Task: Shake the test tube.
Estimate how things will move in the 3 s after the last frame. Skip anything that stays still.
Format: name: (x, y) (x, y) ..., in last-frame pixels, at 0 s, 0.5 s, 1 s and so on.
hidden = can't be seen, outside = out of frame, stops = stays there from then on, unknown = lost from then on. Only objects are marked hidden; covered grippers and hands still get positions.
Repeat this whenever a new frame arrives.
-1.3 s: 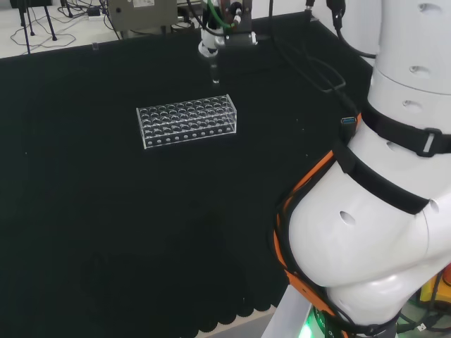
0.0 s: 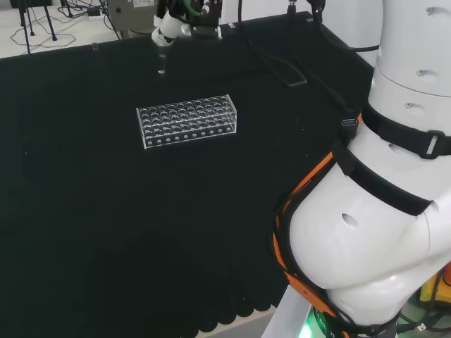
clear test tube: (163, 54) (215, 56) (224, 54) (175, 59) (199, 59) (219, 59) (203, 61)
robot's hand: (161, 34) (210, 38) (229, 32) (167, 39) (181, 42) (236, 36) (205, 42)

